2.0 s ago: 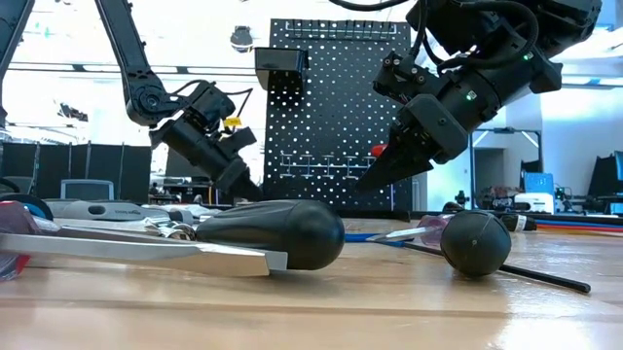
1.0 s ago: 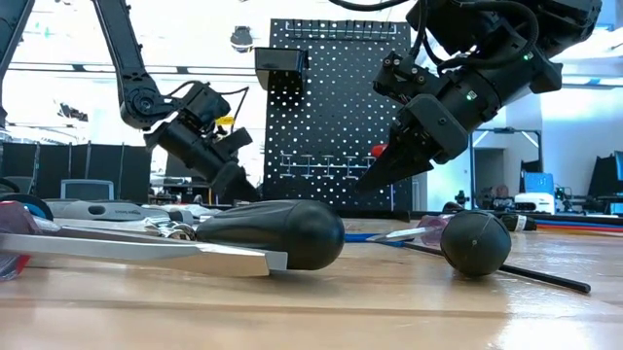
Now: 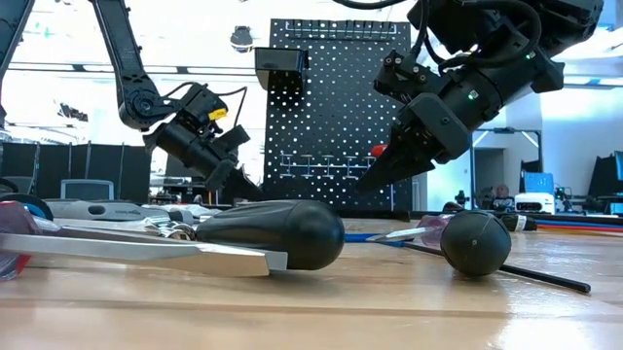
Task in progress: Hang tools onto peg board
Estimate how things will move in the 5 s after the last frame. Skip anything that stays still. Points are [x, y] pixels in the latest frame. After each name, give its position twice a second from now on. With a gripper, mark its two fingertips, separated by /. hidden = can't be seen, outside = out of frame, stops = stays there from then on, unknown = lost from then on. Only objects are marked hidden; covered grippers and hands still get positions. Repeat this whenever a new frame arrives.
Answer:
robot's left gripper: [261, 196]/[261, 199] [258, 199]/[258, 202] [256, 197]/[257, 200] [263, 204]/[265, 207] [265, 204]/[266, 206] [271, 205]/[271, 206] [265, 195]/[265, 195] [233, 199]/[233, 199] [222, 194]/[222, 194] [217, 191]/[217, 191] [217, 191]/[217, 191]
robot's right gripper: [358, 189]/[358, 189] [358, 189]/[358, 189] [358, 189]/[358, 189] [357, 189]/[358, 188] [357, 188]/[357, 188] [357, 189]/[358, 188] [341, 170]/[343, 169] [291, 189]/[292, 189] [291, 188]/[292, 188] [278, 198]/[278, 198] [285, 210]/[285, 210]

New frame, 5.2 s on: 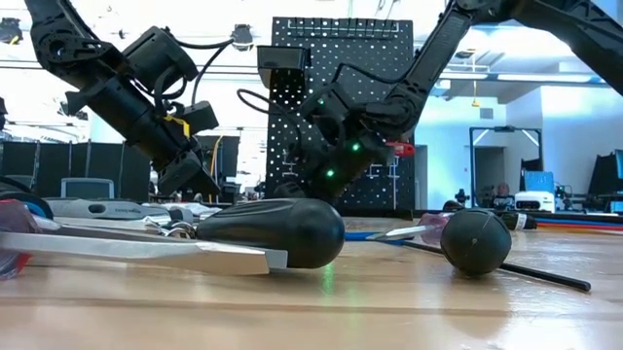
robot's right gripper: [291, 220]/[292, 220] [319, 195]/[320, 194] [319, 222]/[333, 219] [319, 235]/[338, 234] [316, 236]/[344, 236] [324, 226]/[350, 224] [311, 214]/[336, 214] [314, 223]/[339, 223] [302, 239]/[325, 236] [284, 243]/[305, 237] [286, 230]/[312, 229]

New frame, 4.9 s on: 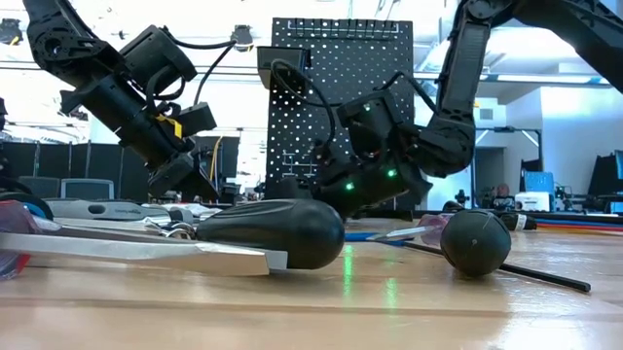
red T-handle hex key: hidden hidden hidden hidden hidden hidden hidden [394, 113] [416, 166] hidden hidden
robot's right gripper: [282, 235]/[306, 232] [287, 228]/[314, 226] [291, 225]/[314, 224] [300, 230]/[306, 229] [288, 244]/[295, 242] [314, 221]/[320, 216] [381, 92]/[385, 86] [405, 81]/[405, 74] [412, 86]/[413, 85] [458, 146]/[465, 136] [457, 207]/[480, 197]

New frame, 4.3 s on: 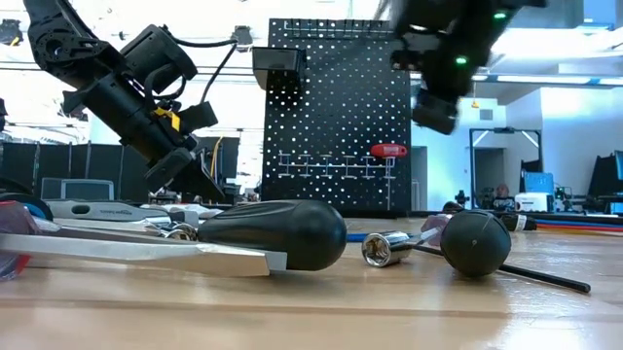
red T-handle hex key: hidden hidden hidden hidden hidden [413, 222] [411, 222] [398, 221] [389, 197] [391, 137] [378, 121]
robot's right gripper: [421, 124]/[423, 118] [467, 188]/[489, 176] [455, 228]/[474, 220] [458, 237]/[463, 233] [421, 200]/[422, 198] [405, 168]/[409, 164] [420, 225]/[431, 218] [412, 249]/[416, 245] [409, 199]/[412, 195] [400, 107]/[401, 96] [382, 110]/[382, 101]

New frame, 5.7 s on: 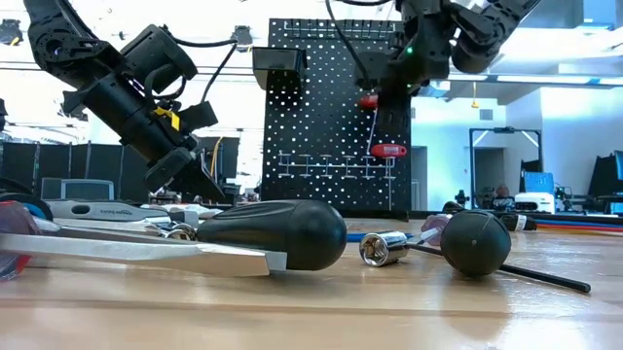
red T-handle hex key: [374, 117] [373, 125] [372, 130] [369, 132] [367, 130] [366, 127] [360, 125] [359, 133] [356, 131] [352, 121] [356, 131]
robot's right gripper: [381, 104]/[382, 95] [378, 117]/[379, 106] [377, 123]/[378, 111] [374, 124]/[373, 112] [373, 118]/[372, 108] [370, 116]/[369, 107] [365, 115]/[364, 106] [364, 123]/[363, 114] [360, 121]/[357, 112] [355, 109]/[353, 100] [363, 122]/[360, 113]

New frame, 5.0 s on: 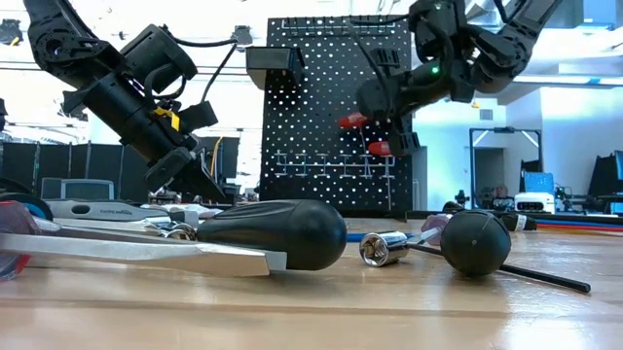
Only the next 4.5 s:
red T-handle hex key: [356, 131] [359, 143] [362, 155] [364, 162] stops
robot's left gripper: [221, 197]/[221, 197] [221, 197]/[221, 197] [221, 197]/[221, 197] [221, 198]/[221, 198] [229, 193]/[229, 193] [273, 126]/[273, 126] [276, 127]/[276, 127] [268, 127]/[268, 127] [265, 133]/[265, 133] [265, 133]/[265, 133]
robot's right gripper: [363, 122]/[360, 113] [366, 132]/[364, 117] [366, 130]/[362, 105] [385, 93]/[389, 67] [403, 132]/[402, 135] [361, 158]/[359, 157] [349, 184]/[349, 180] [395, 106]/[393, 103] [418, 83]/[417, 82] [417, 105]/[409, 104]

